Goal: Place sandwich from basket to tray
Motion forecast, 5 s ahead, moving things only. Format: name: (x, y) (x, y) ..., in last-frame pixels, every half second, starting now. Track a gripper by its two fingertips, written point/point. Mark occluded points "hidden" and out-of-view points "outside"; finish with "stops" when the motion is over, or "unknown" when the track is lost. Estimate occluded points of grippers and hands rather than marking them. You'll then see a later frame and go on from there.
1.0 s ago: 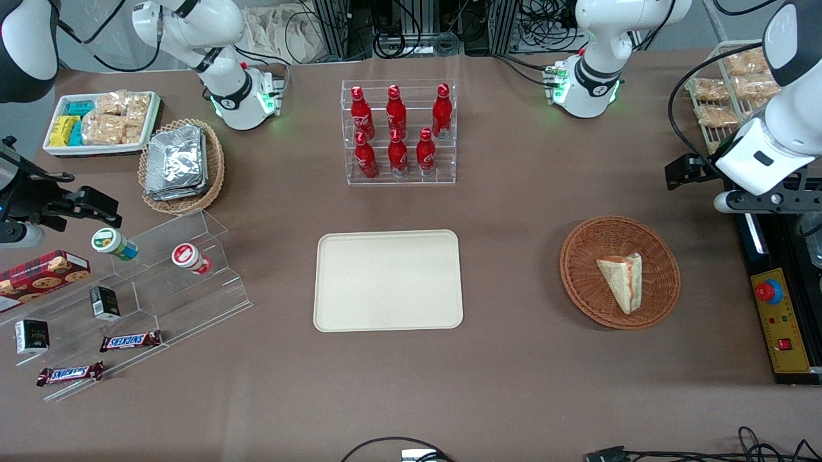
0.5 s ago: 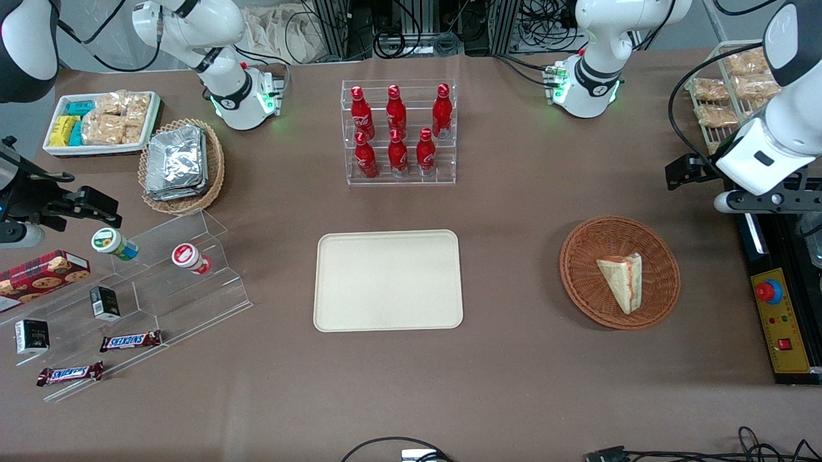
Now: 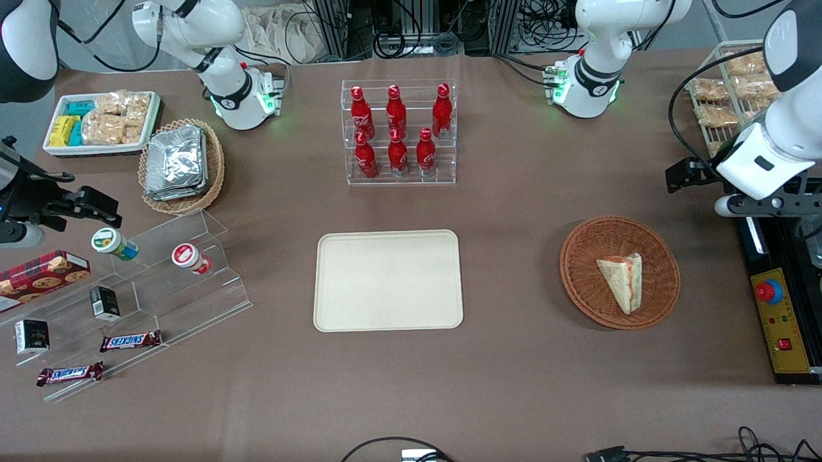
wrapped triangular sandwich: (622, 280) (622, 280) (622, 280) (622, 280) (622, 280) (622, 280) (615, 279) (539, 277) (480, 279) (451, 284) (447, 285)
gripper: (672, 189)/(723, 188) (657, 220)/(702, 213) (639, 260)/(676, 248) (625, 279)/(657, 267) (609, 283)/(637, 270) (609, 278)/(623, 272) (612, 273)/(619, 271) (539, 266)/(547, 267) (466, 276)/(474, 276) (442, 275)/(449, 275) (439, 274)/(447, 274)

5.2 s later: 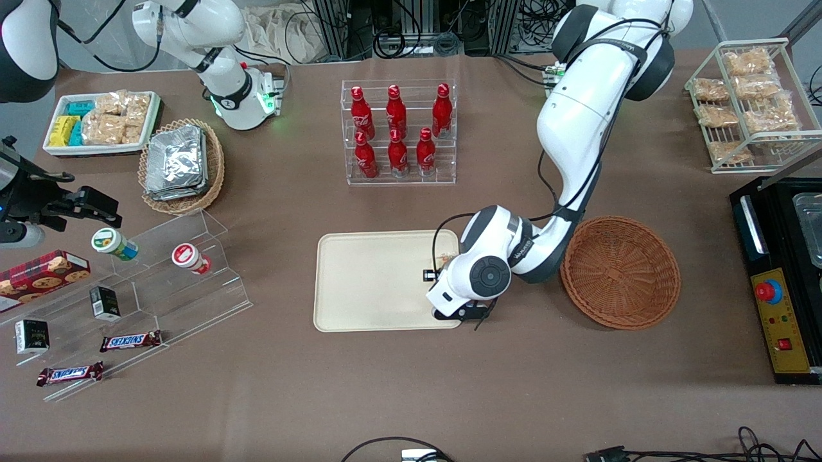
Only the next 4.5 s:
gripper: (436, 275)/(450, 274) (429, 284)/(463, 282) (508, 269)/(550, 263) (640, 205)/(694, 203) (683, 188)/(737, 189) (685, 178)/(738, 179) stops

